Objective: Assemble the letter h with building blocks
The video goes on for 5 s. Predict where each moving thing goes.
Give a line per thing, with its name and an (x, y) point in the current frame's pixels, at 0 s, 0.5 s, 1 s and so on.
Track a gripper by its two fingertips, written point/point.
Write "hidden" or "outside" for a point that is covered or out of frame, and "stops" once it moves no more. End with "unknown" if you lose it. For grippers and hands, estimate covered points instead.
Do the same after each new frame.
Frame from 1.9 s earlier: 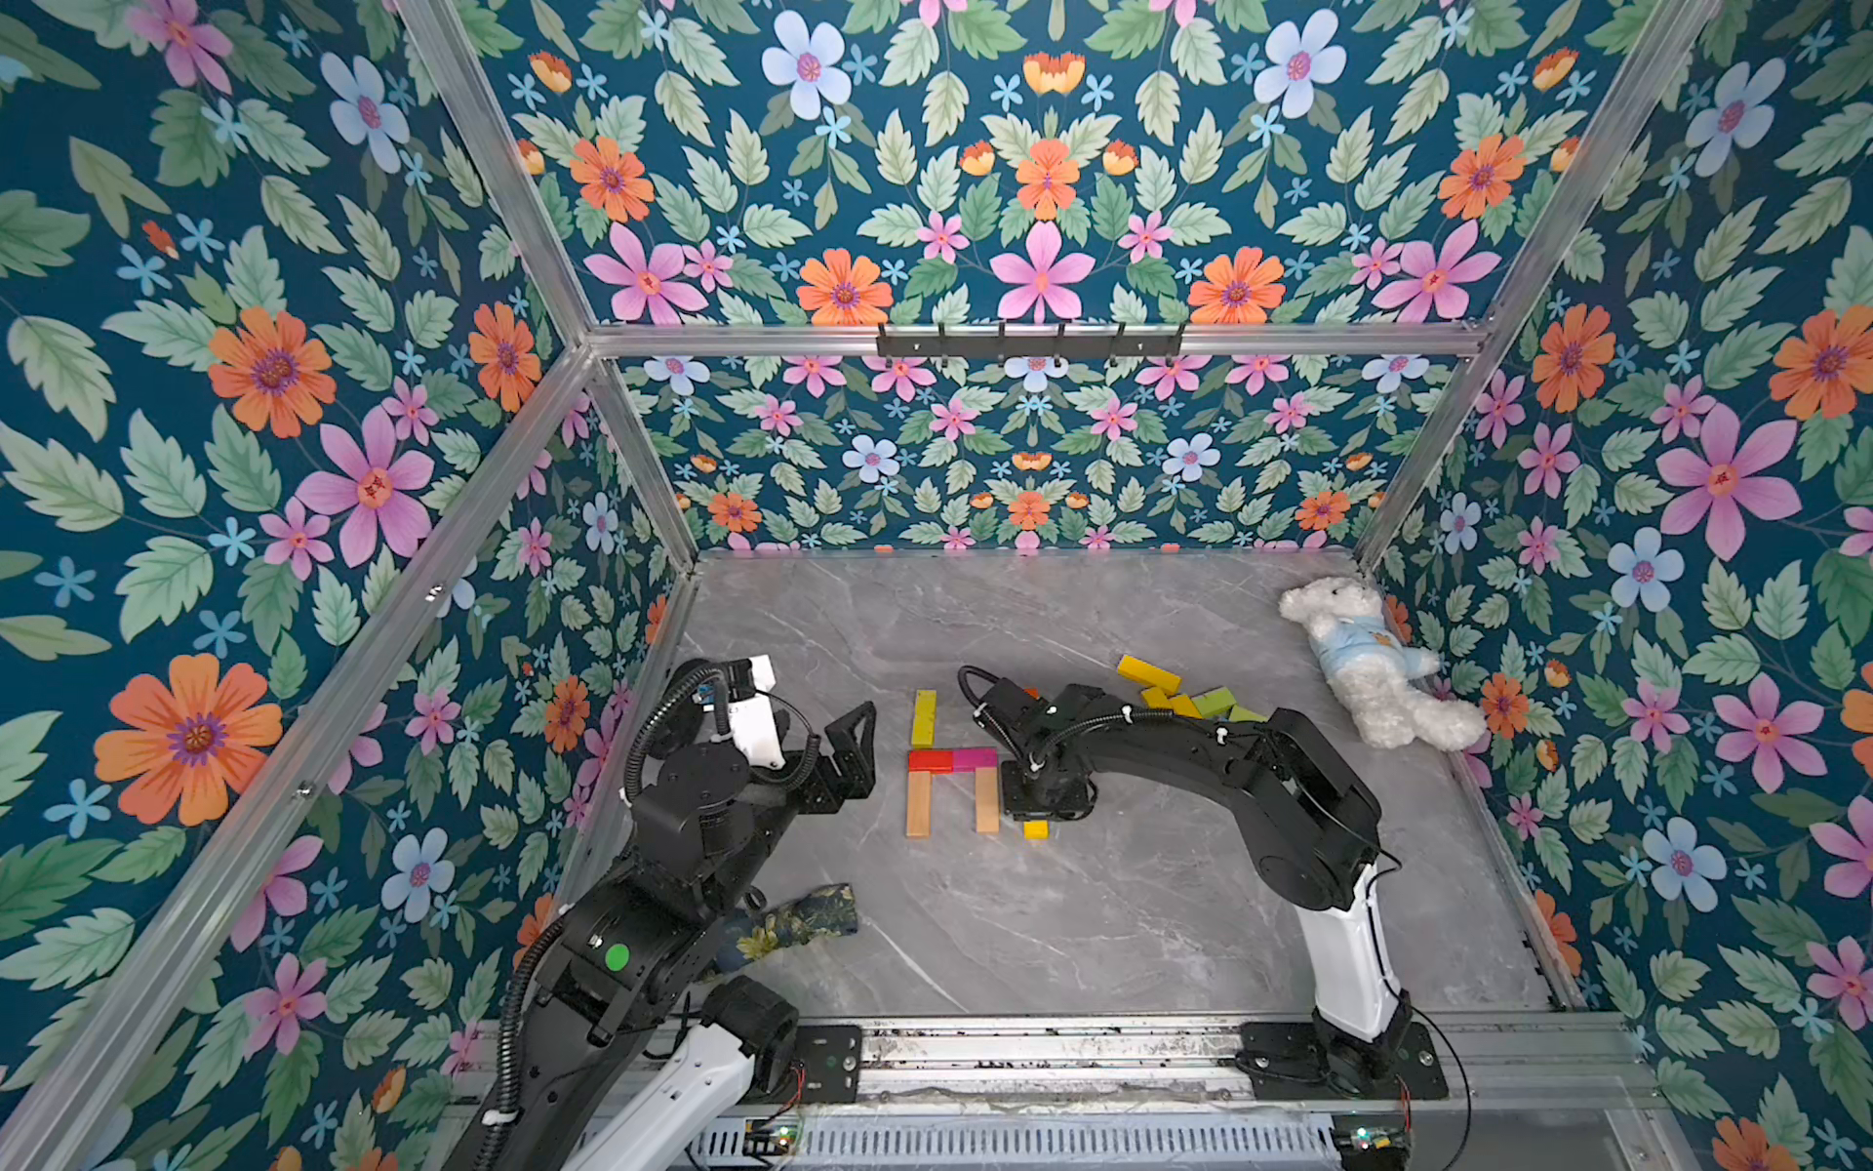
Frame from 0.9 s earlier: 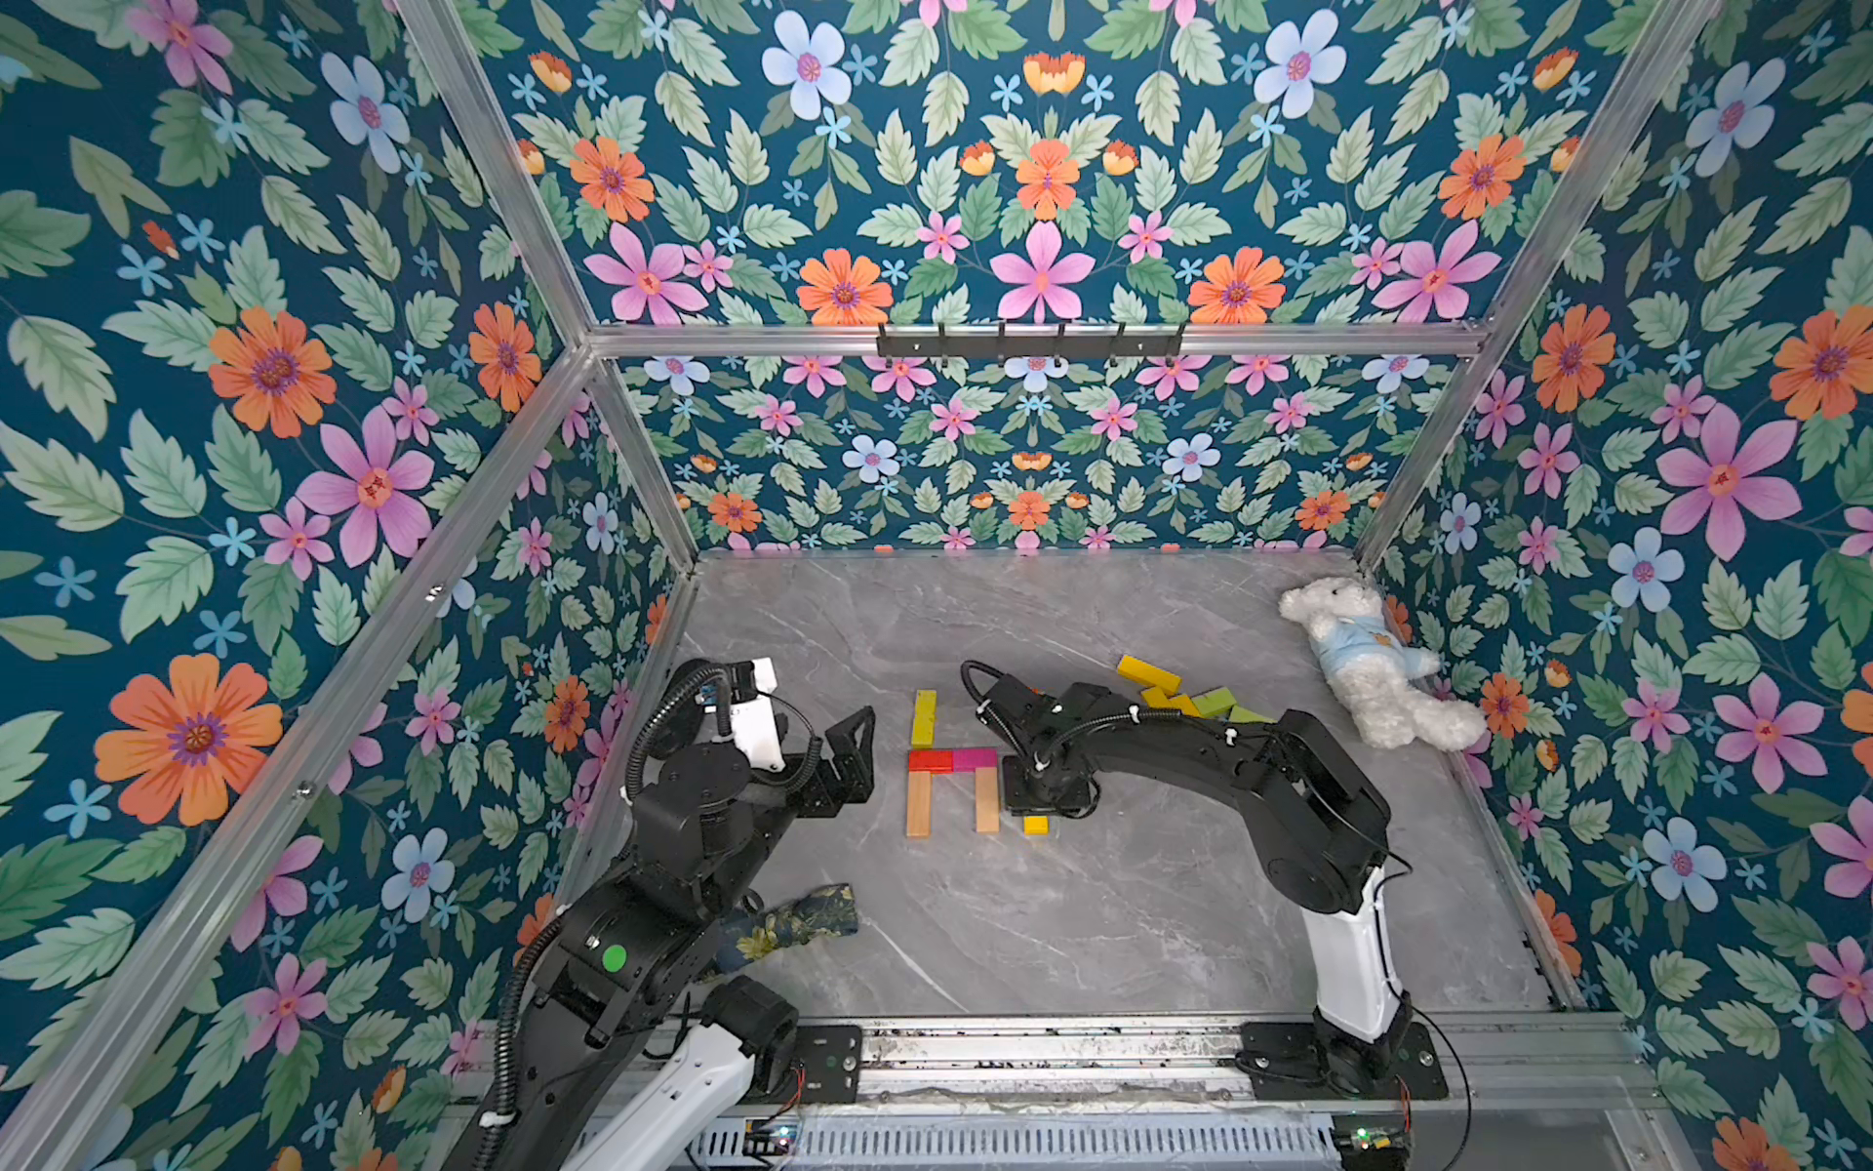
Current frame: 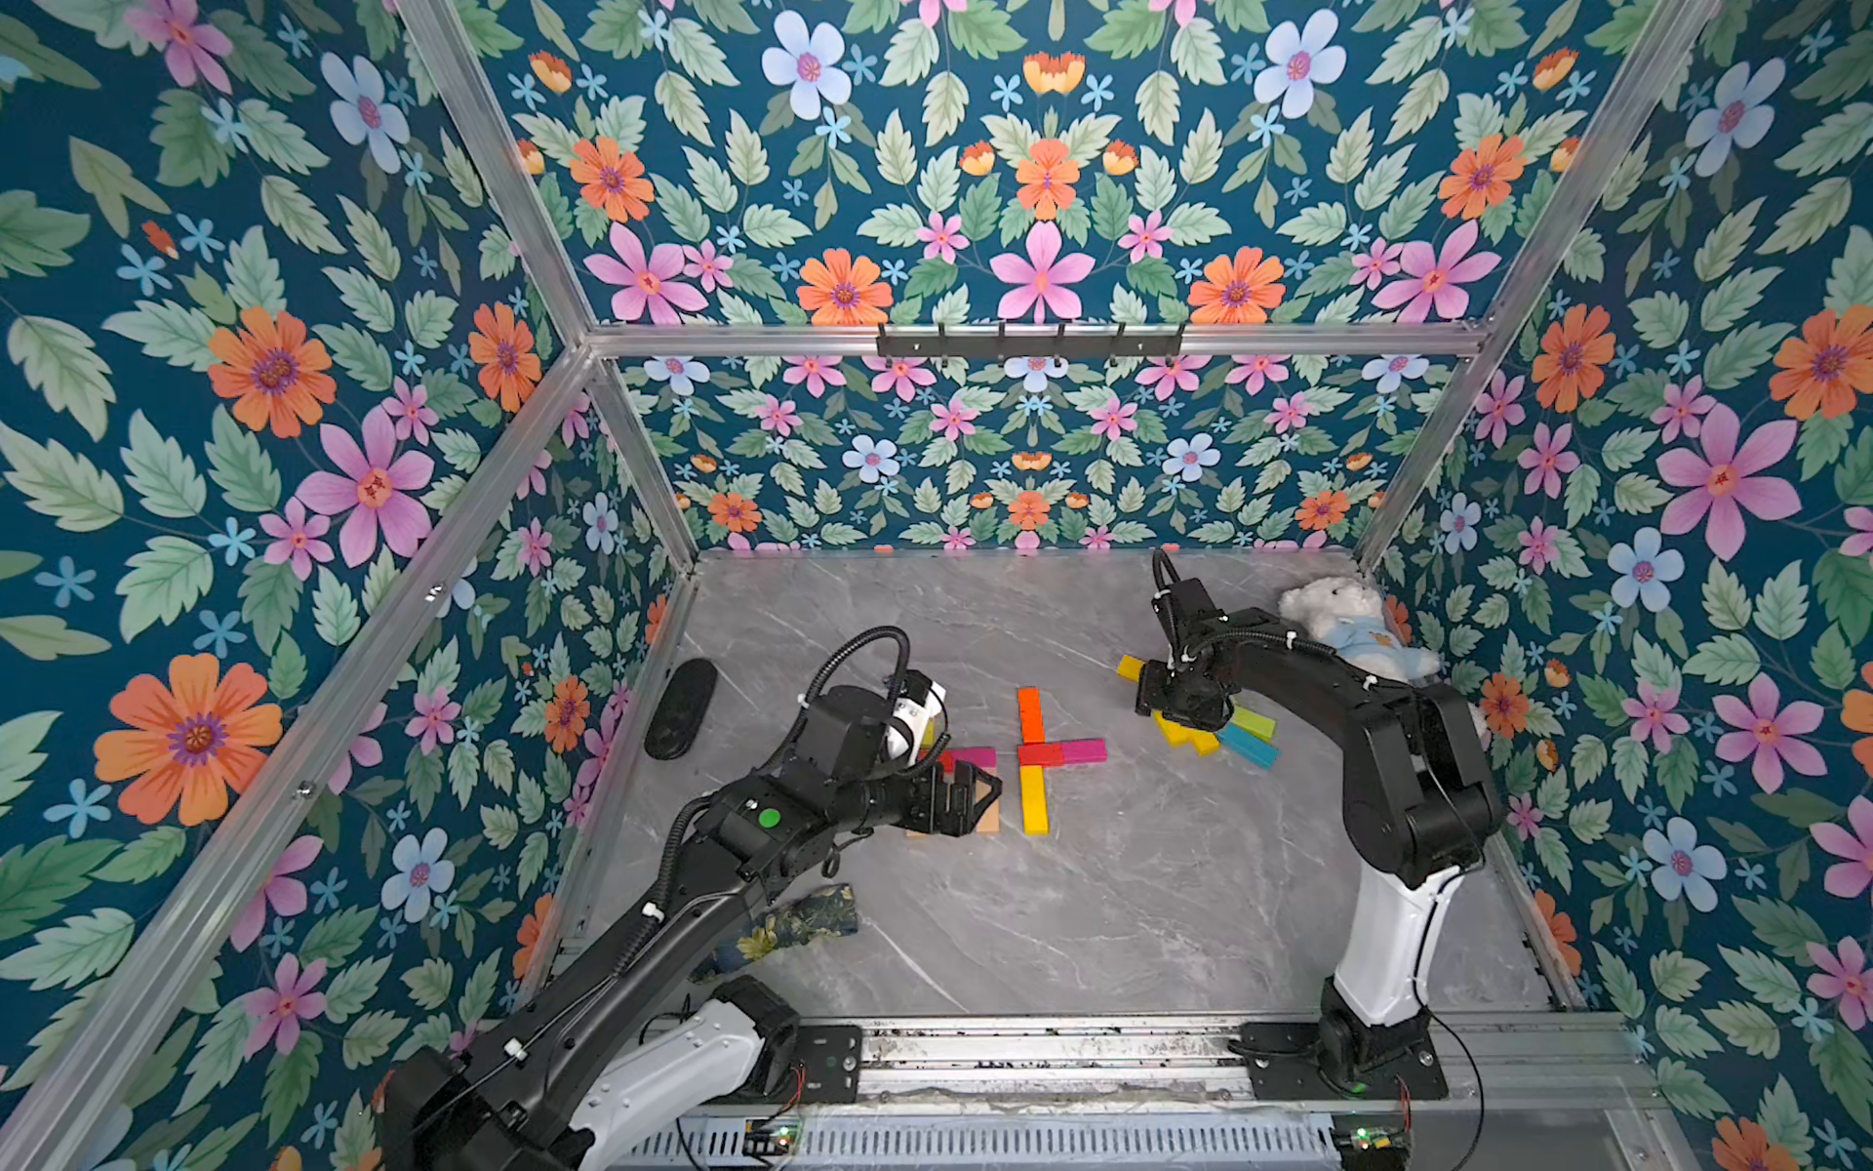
left gripper: (1001, 779)/(975, 828) (1042, 747)/(1021, 799) (1064, 722)/(1046, 771) (1111, 674)/(1099, 721) (1151, 701)/(1128, 741) (1155, 719)/(1132, 758) (1157, 717)/(1134, 754) (1159, 709)/(1135, 744) (1138, 691)/(1124, 729) (1141, 784)/(1133, 819) (1154, 806)/(1143, 840)
right gripper: (1141, 706)/(1176, 723) (1185, 714)/(1220, 732) (1179, 723)/(1214, 730) (1179, 738)/(1205, 717) (1186, 740)/(1209, 713) (1188, 736)/(1211, 709) (1192, 736)/(1215, 710) (1197, 738)/(1220, 711) stops

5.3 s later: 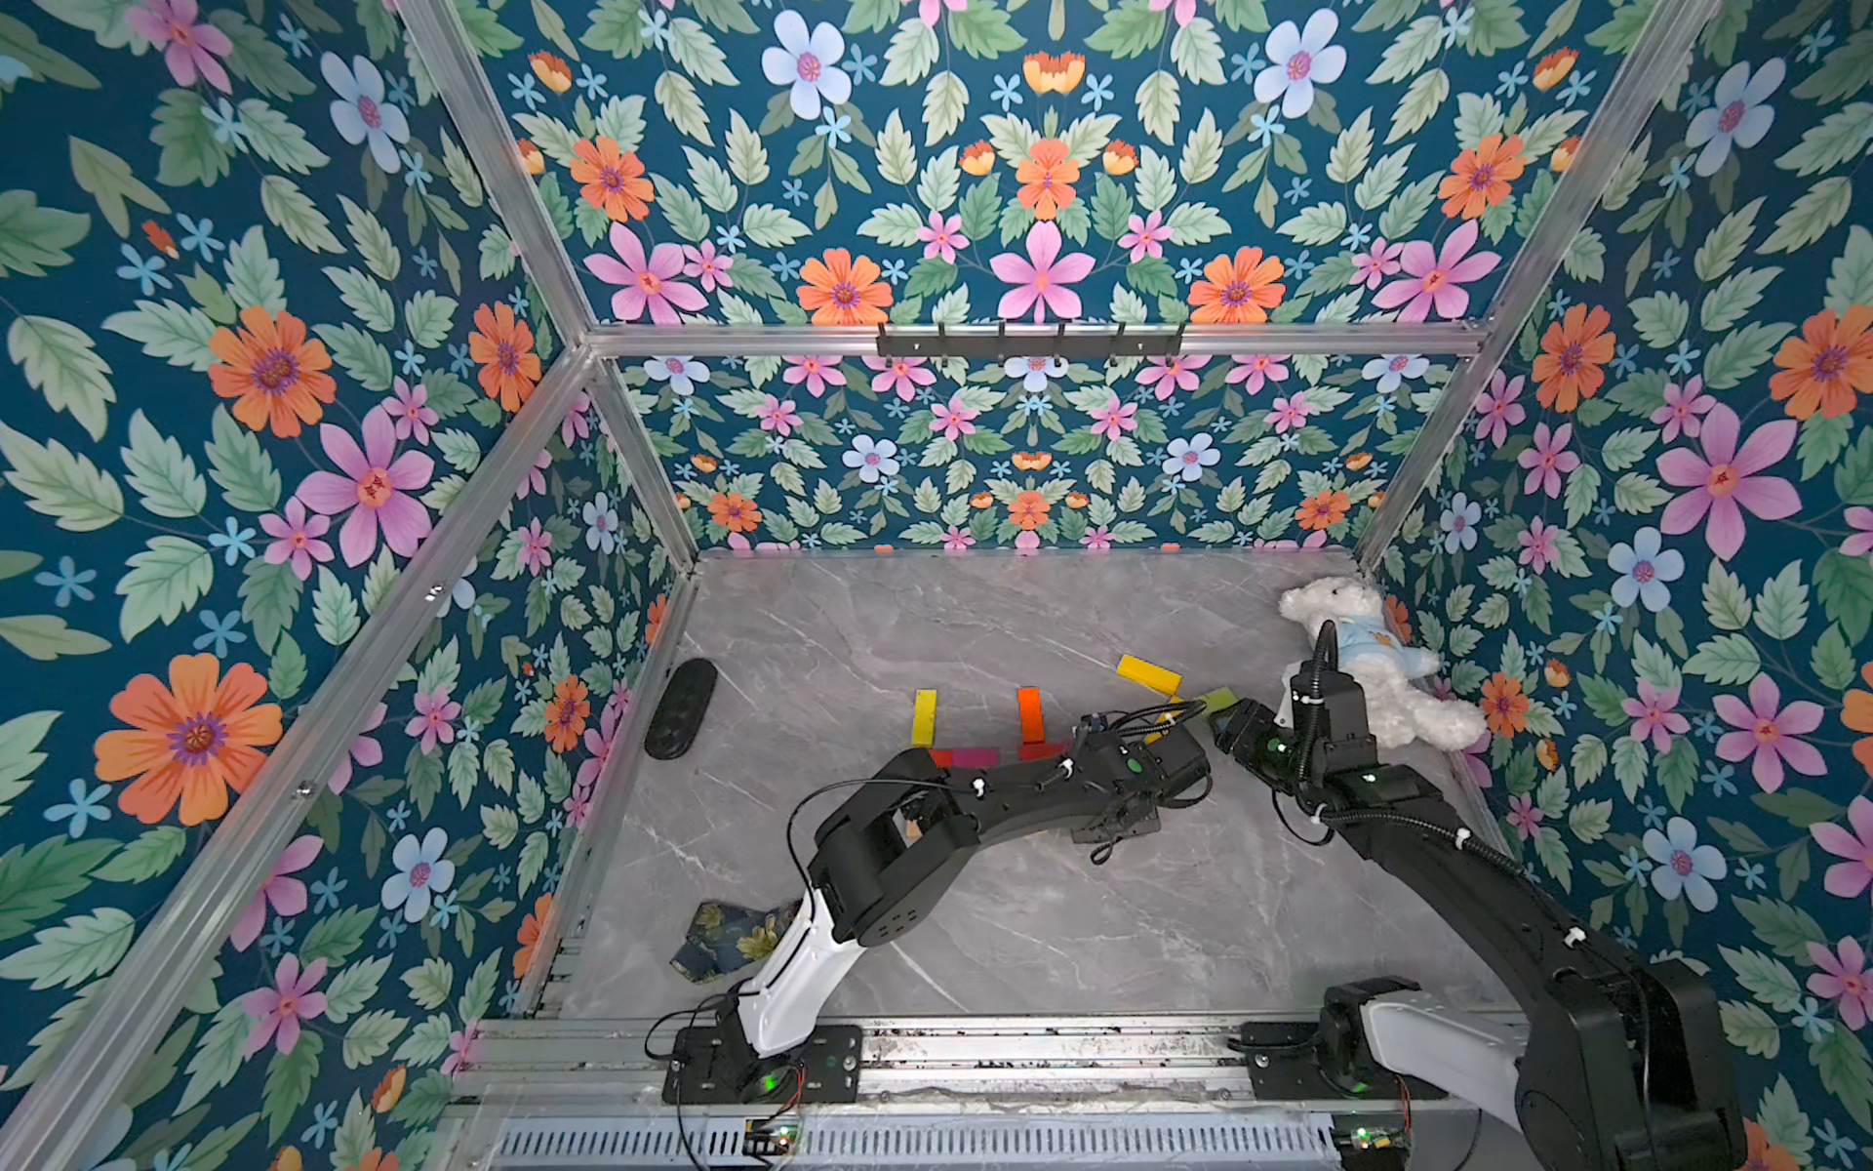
left gripper: (1156, 802)/(1144, 834) (1156, 799)/(1141, 831) (1154, 797)/(1137, 829) (1155, 795)/(1135, 827) (1156, 793)/(1135, 826) (1153, 782)/(1130, 817) (1143, 736)/(1130, 781) (1020, 712)/(1029, 782) (963, 711)/(980, 789) (945, 711)/(960, 795) (942, 711)/(957, 799)
right gripper: (1212, 732)/(1235, 706) (1214, 732)/(1238, 706) (1214, 732)/(1238, 706) (1214, 732)/(1238, 706) (1214, 732)/(1238, 706) (1212, 729)/(1235, 703) (1195, 729)/(1218, 703) (1184, 731)/(1208, 705) (1159, 713)/(1189, 724) (1148, 720)/(1183, 736) (1145, 718)/(1180, 728)

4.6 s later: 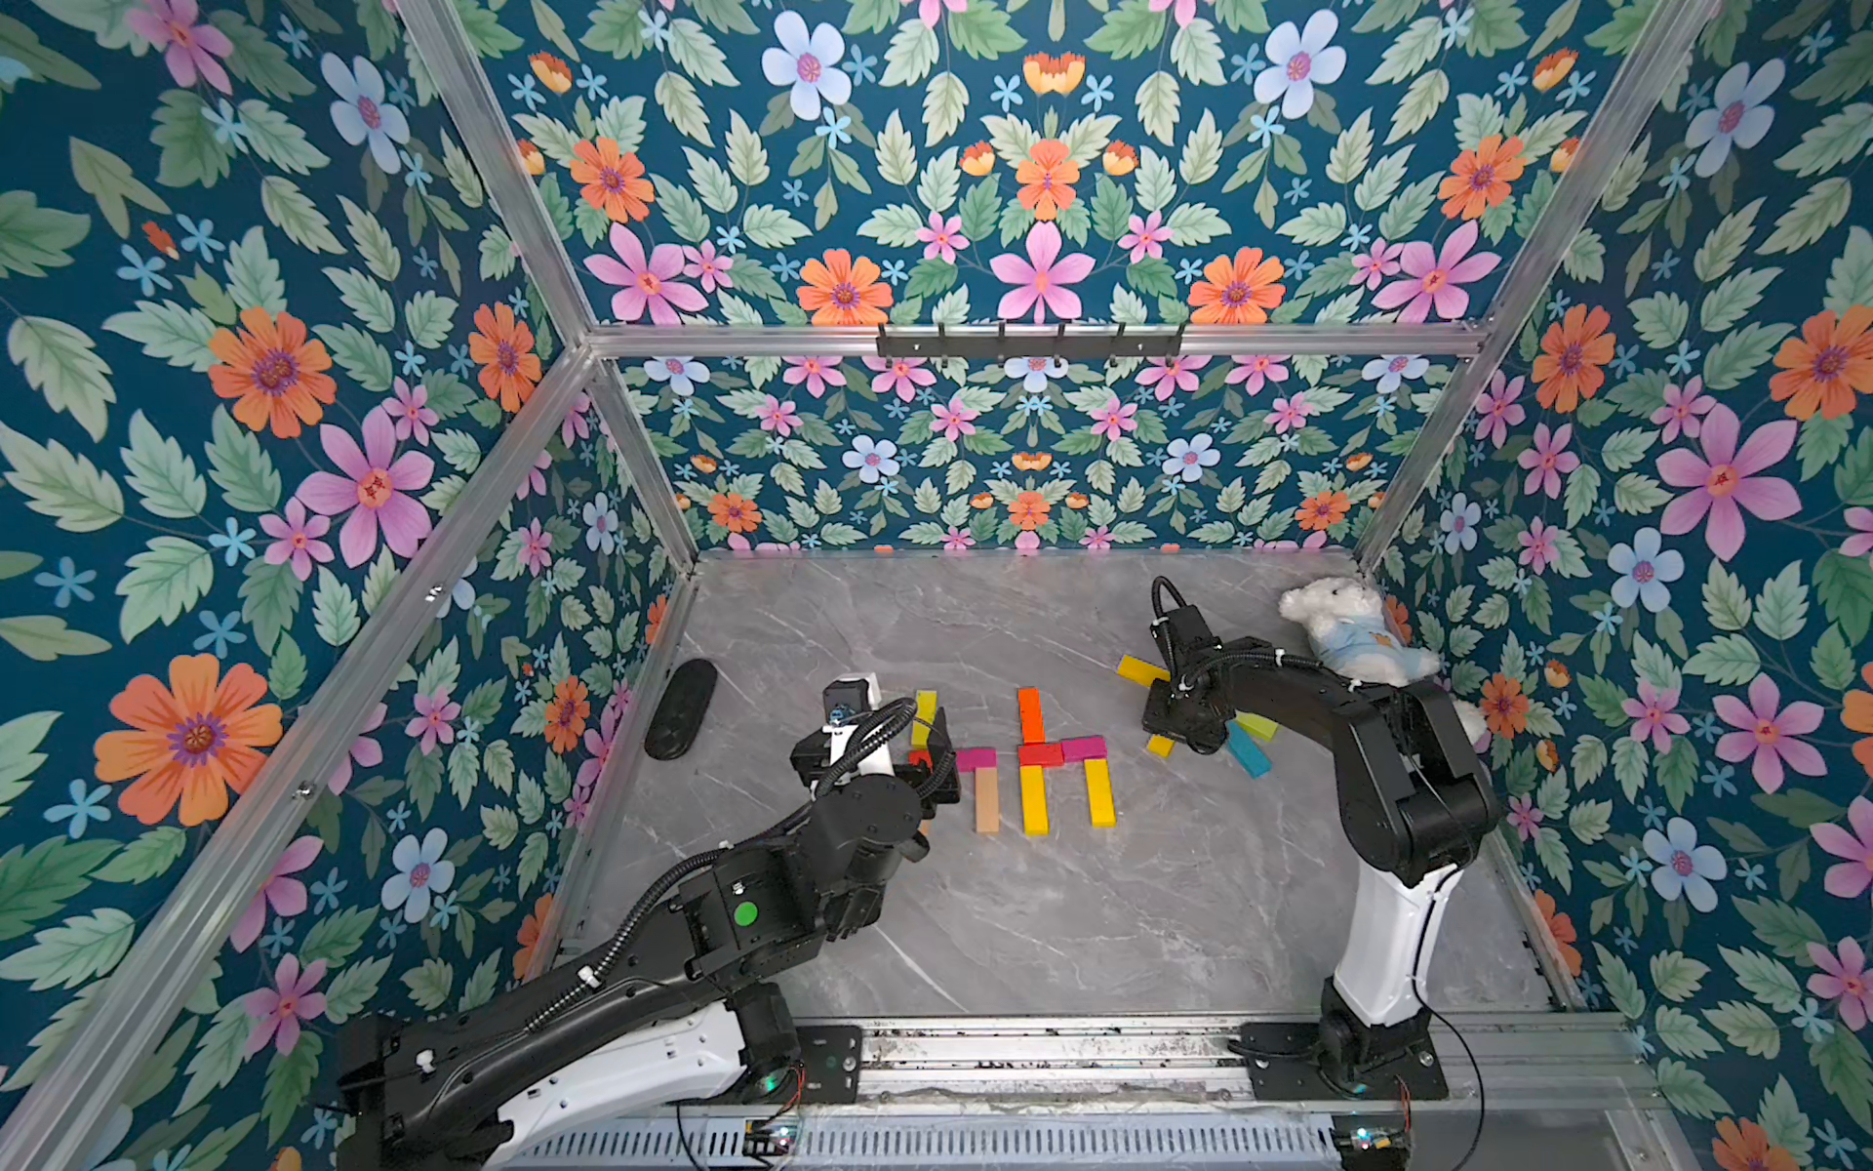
lime green block: hidden hidden (1212, 703) (1212, 703) (1212, 703) (1212, 703) (1214, 707) (1212, 753) (1199, 806) stops
right gripper: (1147, 723)/(1182, 738) (1144, 717)/(1179, 726) (1134, 715)/(1171, 722) (1156, 697)/(1192, 711) (1177, 685)/(1214, 711) (1184, 687)/(1224, 719) (1195, 693)/(1233, 720) (1195, 741)/(1230, 762) (1187, 782)/(1222, 805) (1191, 765)/(1226, 789) (1182, 761)/(1217, 782)

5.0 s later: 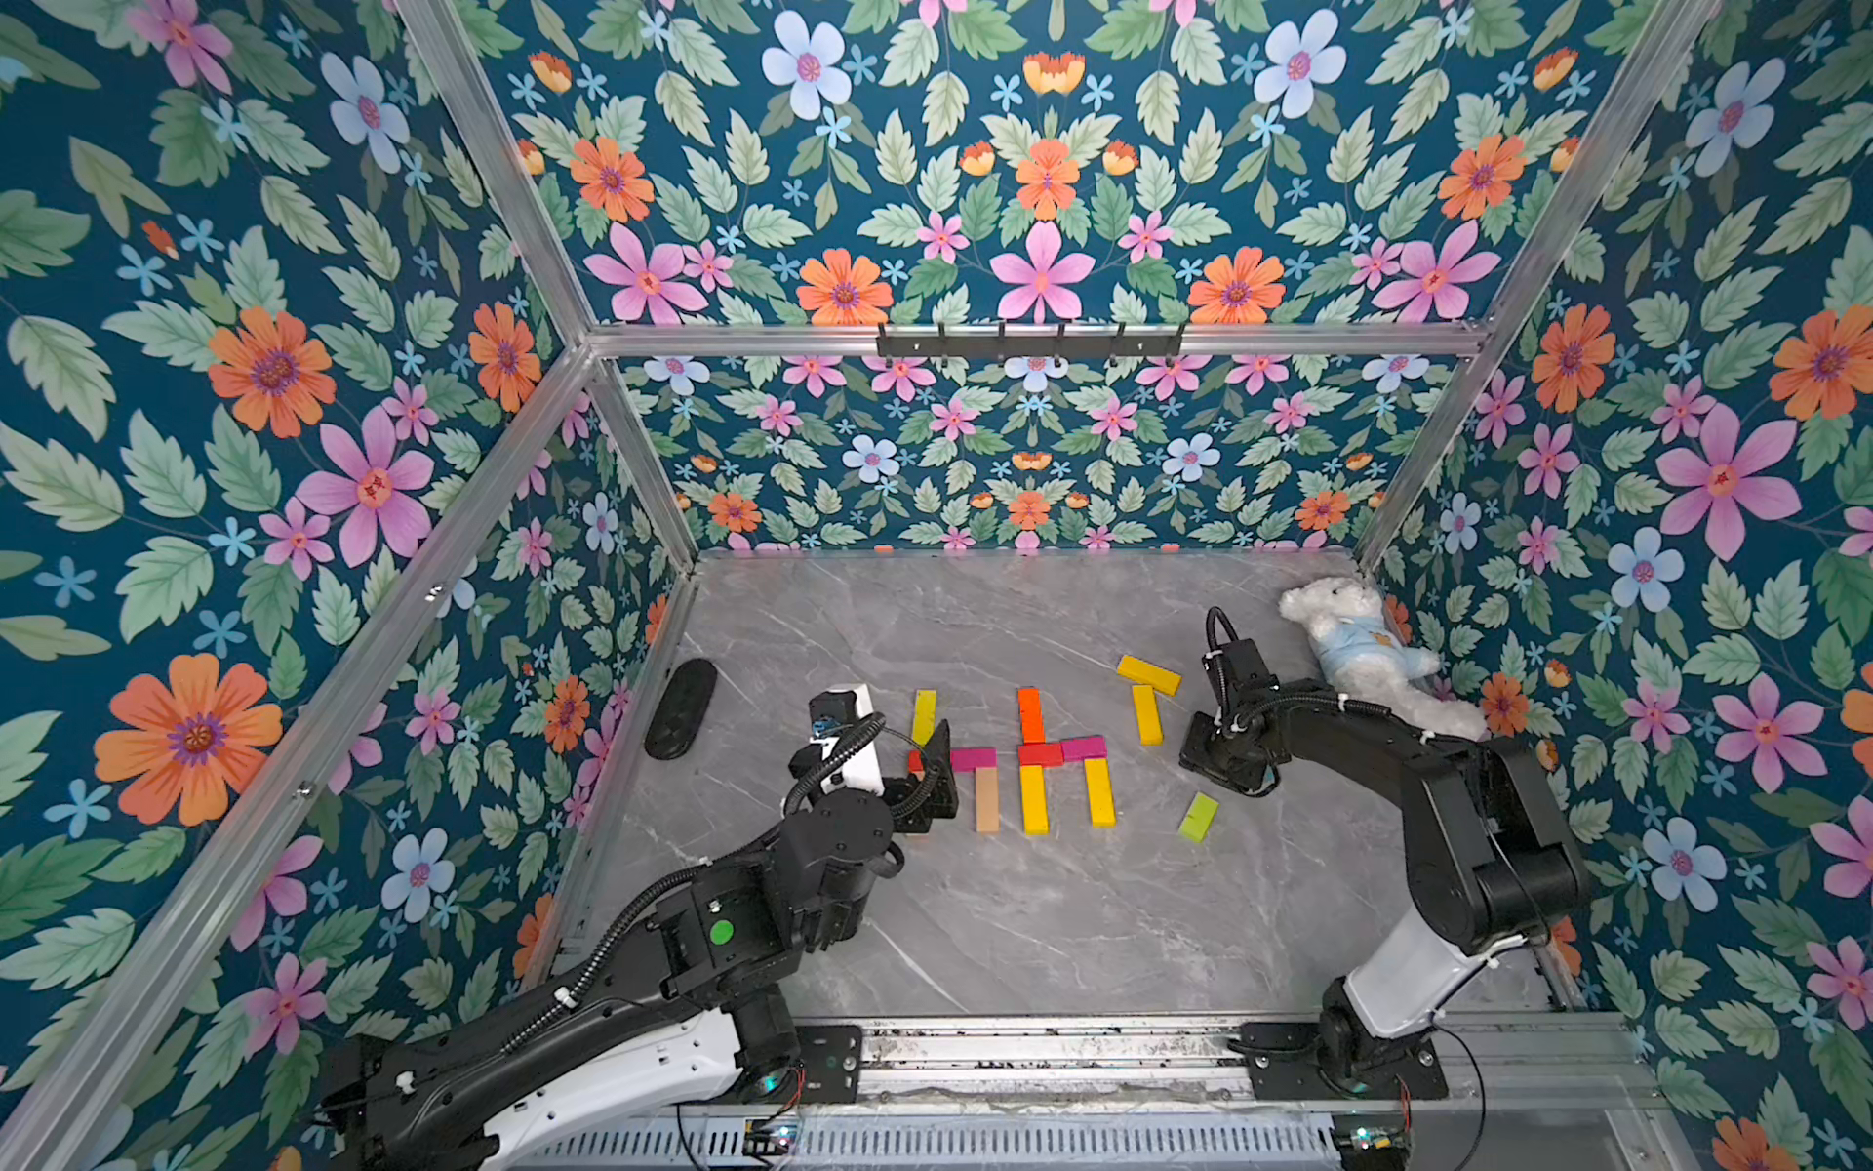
lime green block: (1197, 817) (1186, 841) (1175, 847) (1165, 849) hidden hidden hidden hidden hidden hidden (1165, 752)
right gripper: (1182, 761)/(1217, 782) (1163, 800)/(1201, 817) (1148, 834)/(1189, 838) (1138, 858)/(1179, 849) (1130, 870)/(1168, 858) (1132, 843)/(1169, 833) (1144, 785)/(1179, 779) (1136, 772)/(1171, 766) (1131, 761)/(1166, 757) (1134, 754)/(1170, 751) (1166, 743)/(1201, 745)

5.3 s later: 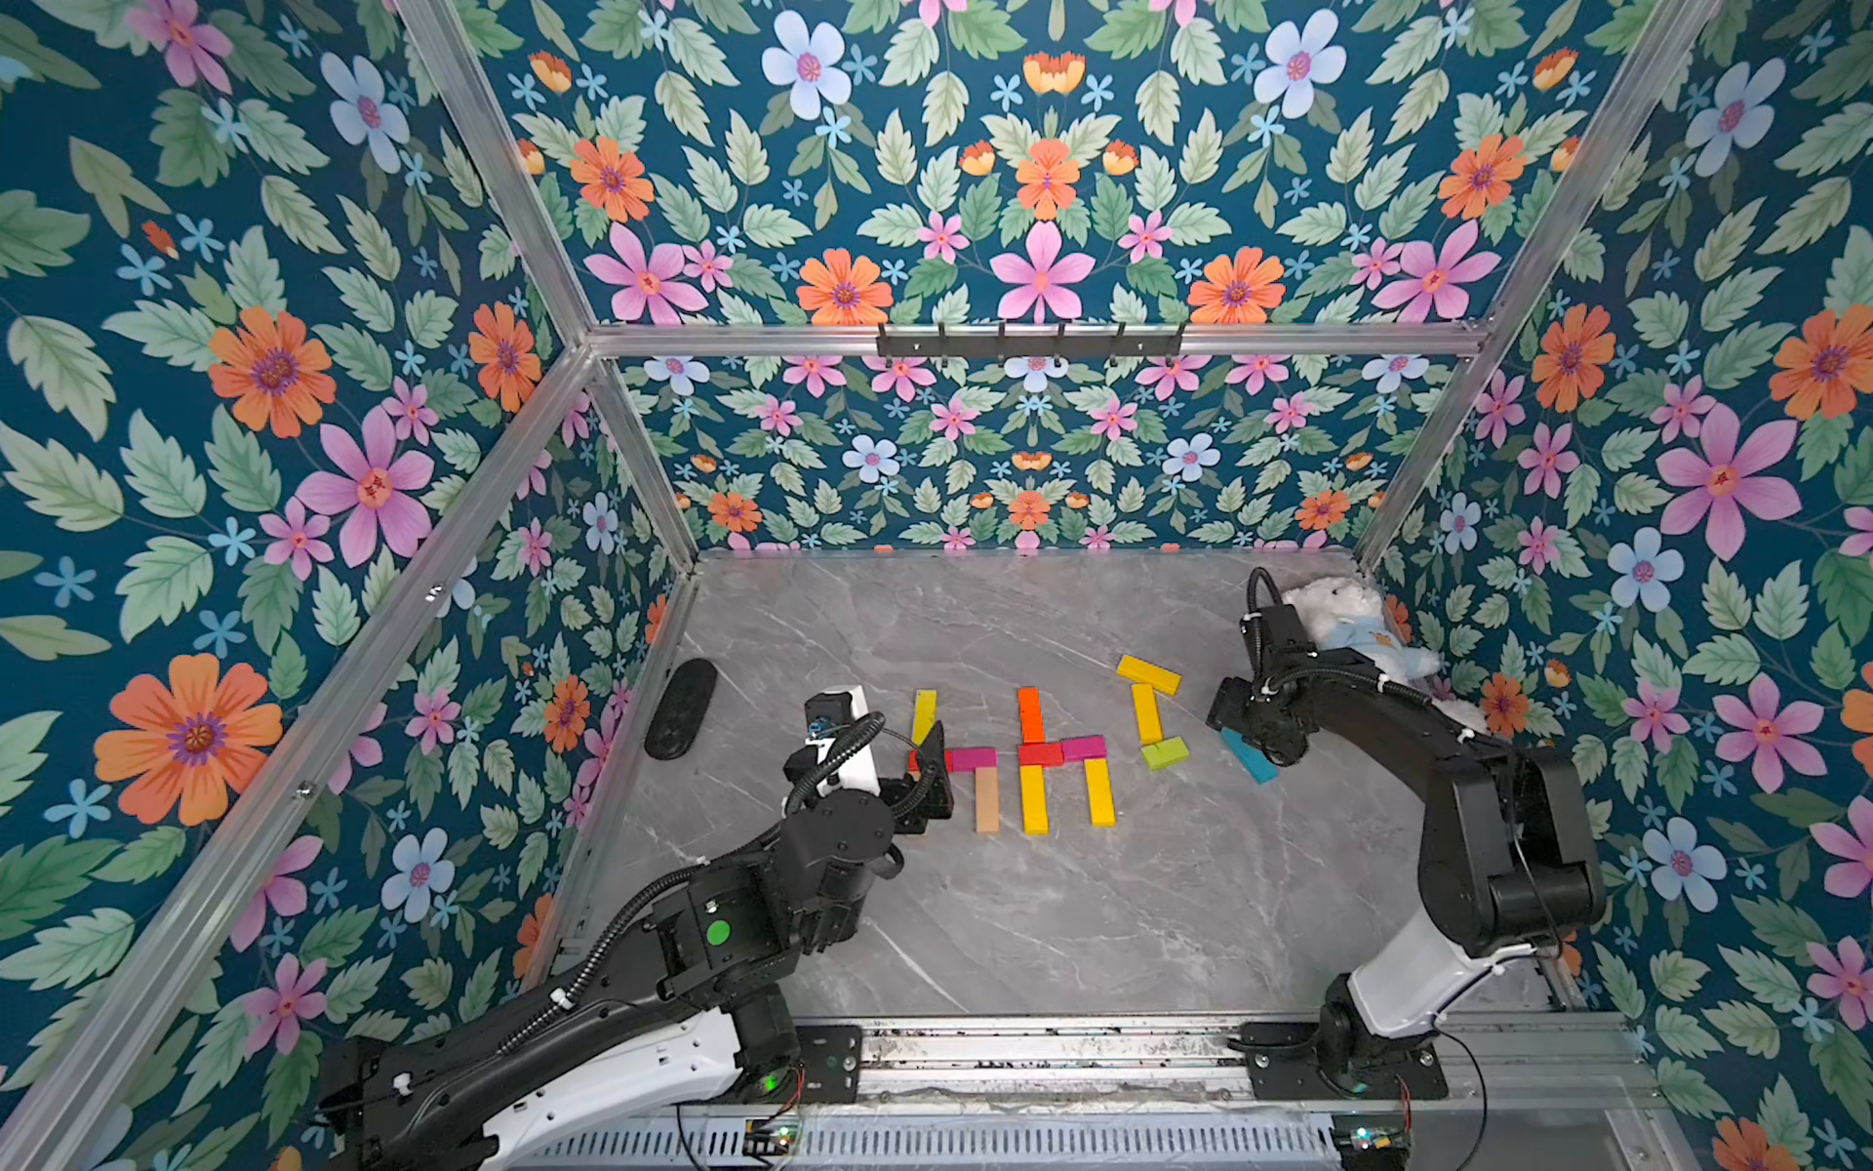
lime green block: hidden hidden hidden hidden hidden (1255, 720) (1255, 720) hidden hidden (1235, 752) (1231, 752)
right gripper: (1209, 723)/(1244, 735) (1166, 781)/(1202, 787) (1149, 771)/(1185, 777) (1145, 766)/(1180, 772) (1185, 735)/(1220, 746) (1216, 710)/(1254, 733) (1224, 707)/(1265, 730) (1222, 701)/(1259, 715) (1199, 726)/(1234, 734) (1206, 747)/(1243, 750) (1211, 749)/(1248, 750)

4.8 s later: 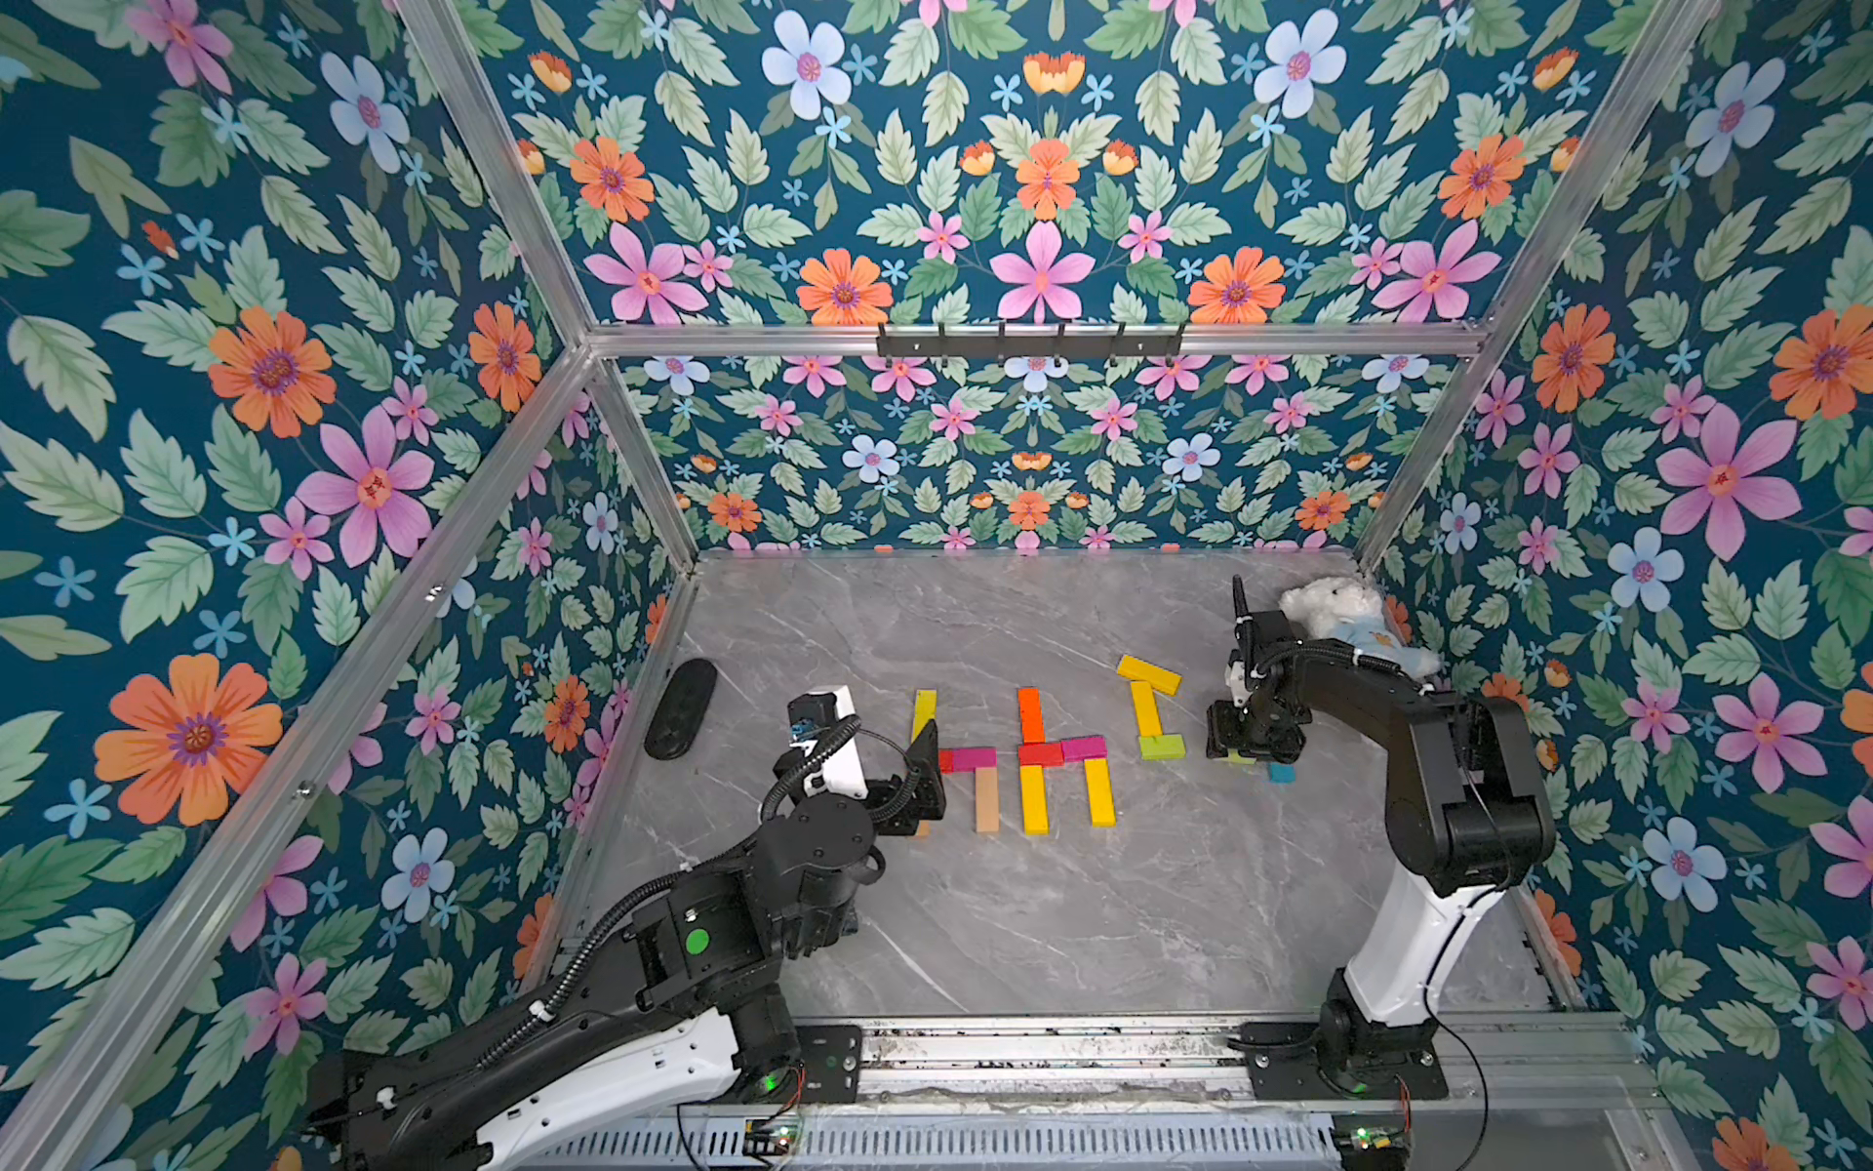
right gripper: (1209, 752)/(1247, 752) (1214, 744)/(1250, 747) (1216, 738)/(1251, 744) (1212, 741)/(1247, 747) (1202, 738)/(1237, 747) (1200, 740)/(1235, 748) (1200, 746)/(1235, 752) (1210, 713)/(1245, 722) (1220, 729)/(1258, 744) stops

